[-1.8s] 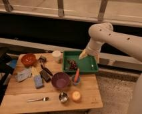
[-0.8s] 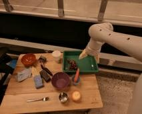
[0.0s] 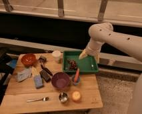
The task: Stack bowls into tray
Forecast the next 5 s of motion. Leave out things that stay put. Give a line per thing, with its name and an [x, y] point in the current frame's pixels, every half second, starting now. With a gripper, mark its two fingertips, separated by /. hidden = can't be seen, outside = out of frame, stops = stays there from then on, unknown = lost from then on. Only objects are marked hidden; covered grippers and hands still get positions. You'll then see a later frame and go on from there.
robot's right gripper: [82, 59]/[98, 62] [82, 57]/[98, 60] [70, 52]/[85, 53] [65, 52]/[80, 52] [58, 53]/[74, 53] [47, 53]/[63, 53] [47, 53]/[62, 53] [35, 55]/[50, 55] [32, 55]/[47, 55] [29, 56]/[44, 55] [26, 56]/[41, 55]

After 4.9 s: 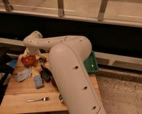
red bowl: [29, 60] [29, 60] [29, 60] [29, 60] [29, 60] [27, 60] [25, 60] [23, 60] [29, 57] [37, 55] [46, 57]
robot's right gripper: [27, 56]/[42, 55] [26, 56]/[41, 55] [27, 57]/[41, 59] [26, 58]/[40, 60] [25, 58]/[39, 61] [27, 58]/[37, 61] [31, 61]/[34, 61] [32, 60]/[33, 60] [35, 53]/[36, 53] [47, 55]/[47, 55] [57, 56]/[57, 56]

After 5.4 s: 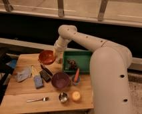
red bowl: [47, 57] [53, 63] [58, 68] [61, 72] [60, 75] [60, 77] [61, 80] stops
robot's right gripper: [56, 56]/[57, 56] [57, 57]/[57, 57] [65, 64]/[66, 64] [72, 74]/[73, 74] [65, 74]/[73, 76] [61, 73]/[75, 76] [61, 73]/[75, 76] [61, 72]/[75, 75] [58, 74]/[72, 77] [56, 78]/[70, 81] [56, 80]/[70, 83]

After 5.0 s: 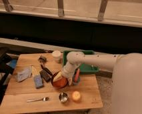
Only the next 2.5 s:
red bowl: [60, 81] [58, 80] [56, 80] [54, 79] [55, 71] [59, 66]
purple bowl: [60, 81] [58, 81] [56, 81] [54, 80] [55, 72] [59, 66]
robot's right gripper: [56, 80]/[70, 83] [57, 80]/[71, 84] [60, 82]/[67, 84] [61, 81]/[65, 82] [62, 73]/[66, 74] [70, 64]/[74, 66]

